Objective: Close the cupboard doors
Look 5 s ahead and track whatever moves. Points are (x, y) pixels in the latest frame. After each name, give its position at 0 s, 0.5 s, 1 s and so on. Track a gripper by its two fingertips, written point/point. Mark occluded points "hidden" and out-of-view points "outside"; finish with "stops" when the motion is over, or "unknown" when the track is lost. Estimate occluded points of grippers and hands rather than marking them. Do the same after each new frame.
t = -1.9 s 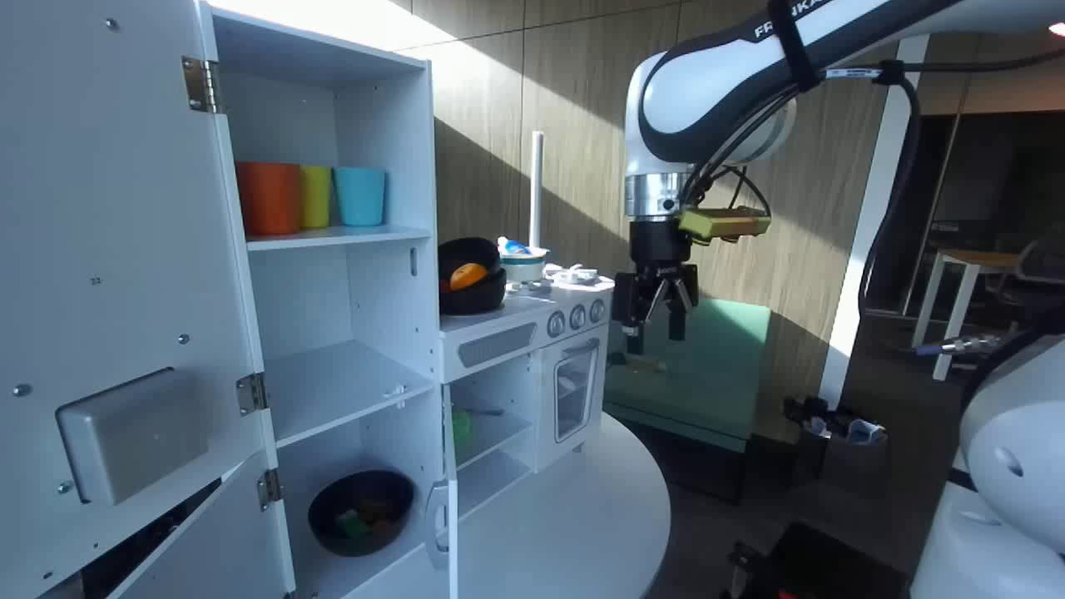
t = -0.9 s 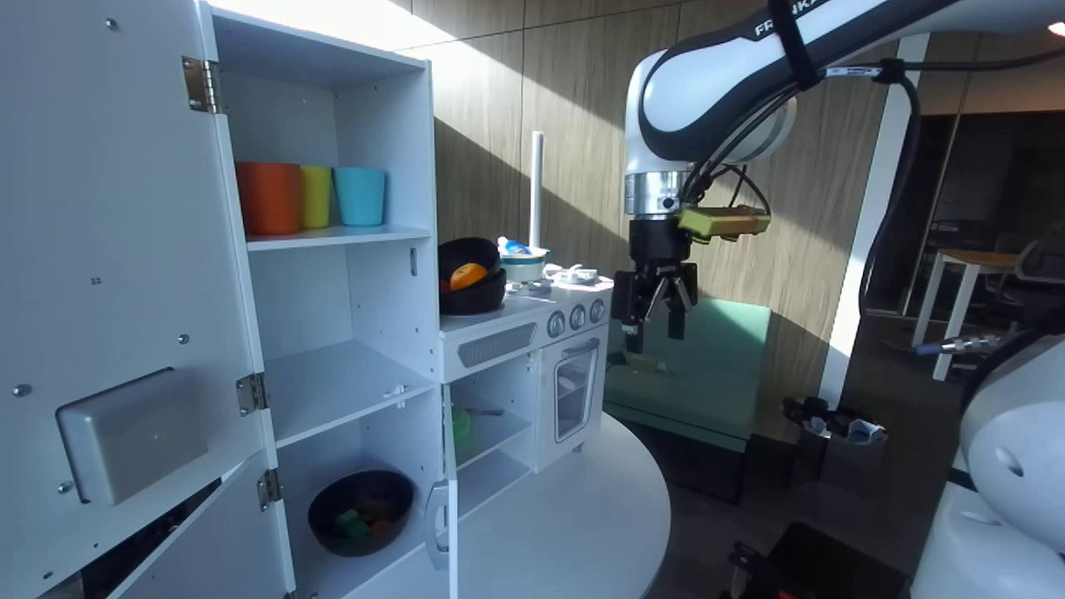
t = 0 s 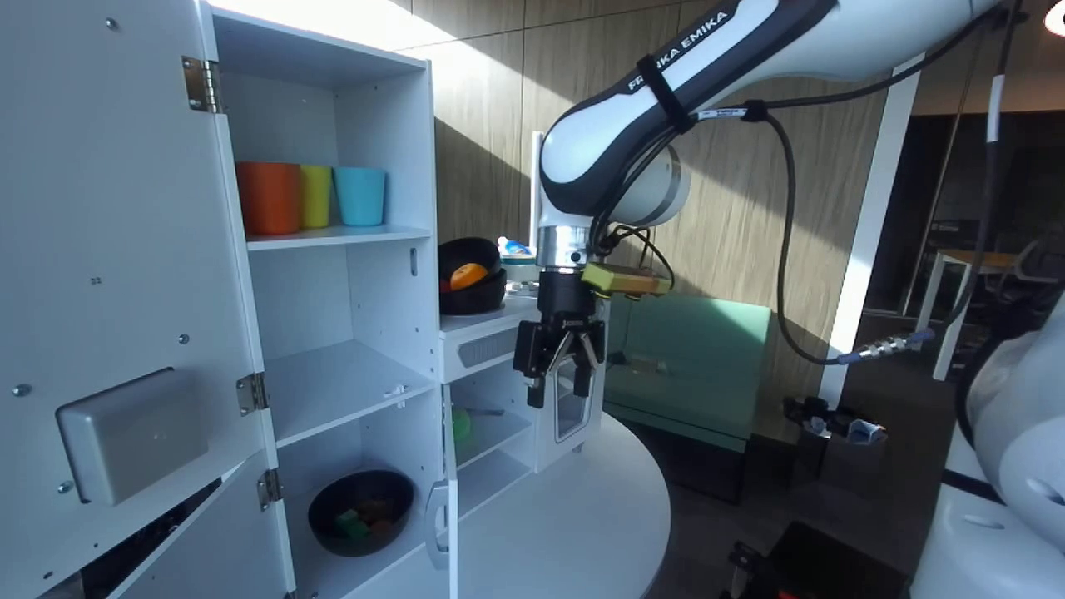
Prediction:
small white cupboard door: (451, 489) (451, 489) (466, 485) (483, 480) (509, 456) (514, 444) (516, 444) (516, 444) (516, 444) (515, 440) (510, 433)
gripper: (583, 394)/(542, 406) (470, 392)/(419, 398) (426, 447)/(368, 462) (476, 460)/(424, 481) (549, 430)/(505, 456) (573, 408)/(530, 434) (527, 443)/(472, 466) (527, 472)/(468, 500) (553, 485)/(502, 516) (555, 453)/(509, 479) (546, 429)/(500, 450)

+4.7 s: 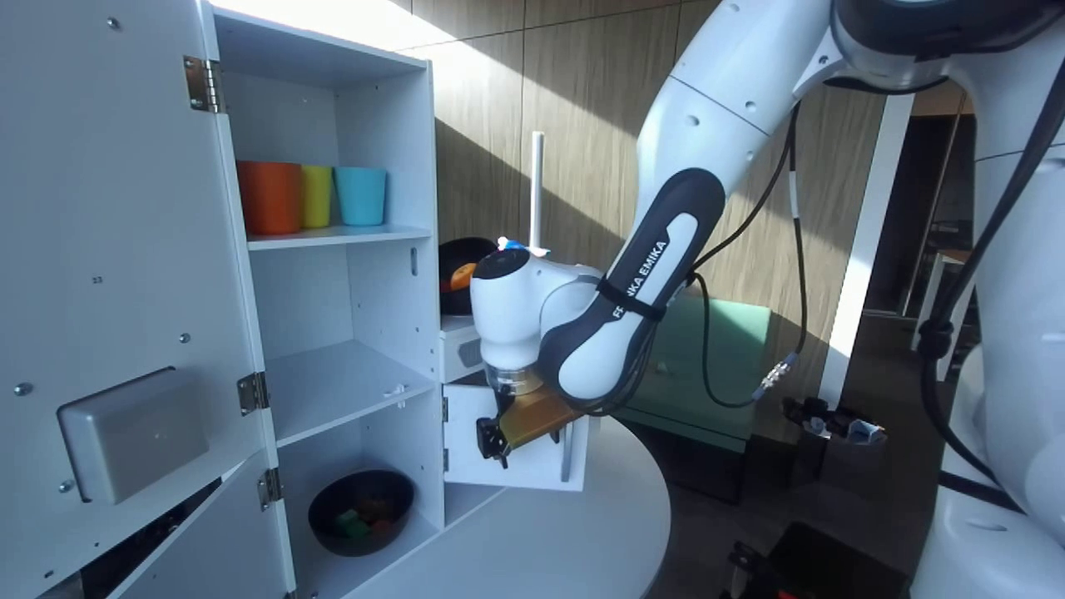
small white cupboard door: (514, 438) (507, 429) (500, 421) (494, 414) stops
gripper: (552, 438)/(506, 462) (544, 414)/(497, 432) (552, 394)/(506, 405) (555, 393)/(509, 400) (538, 398)/(487, 406) (506, 384)/(441, 395) (482, 281)/(412, 284) (420, 178)/(342, 160) (376, 111)/(289, 77) (364, 110)/(273, 74) outside

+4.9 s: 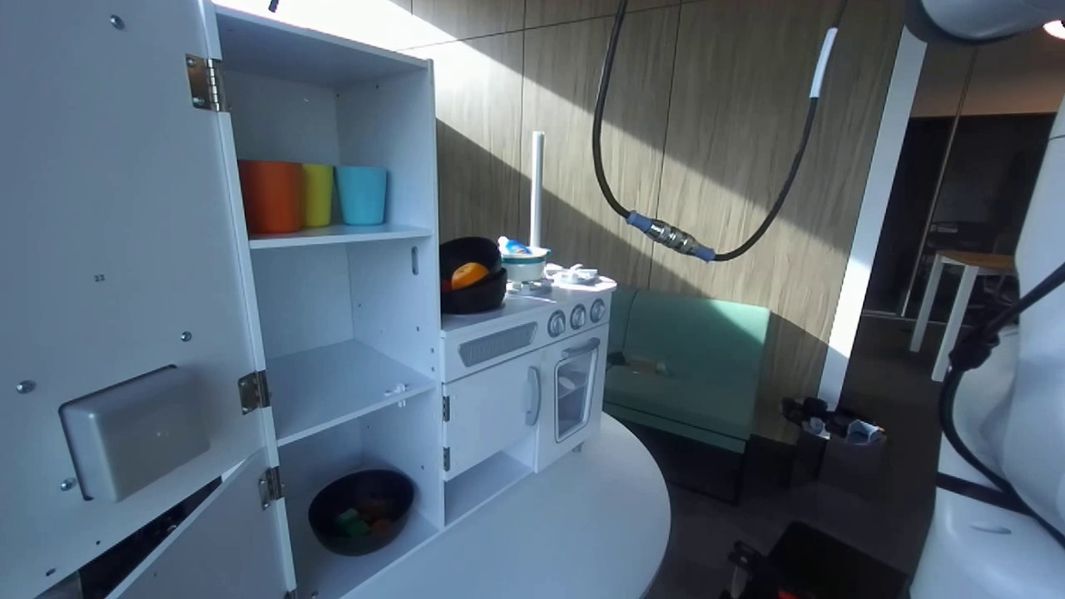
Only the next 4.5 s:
tall white toy fridge door: (106, 276) (106, 274) (105, 271) (106, 270) (112, 271) (115, 271) (118, 273) (143, 284) (210, 268) (311, 227)
short white toy freezer door: (206, 552) (206, 551) (206, 550) (206, 549) (206, 549) (206, 549) (206, 549) (233, 553) (282, 539) (346, 508)
gripper: (269, 9)/outside outside outside outside outside outside outside outside outside outside

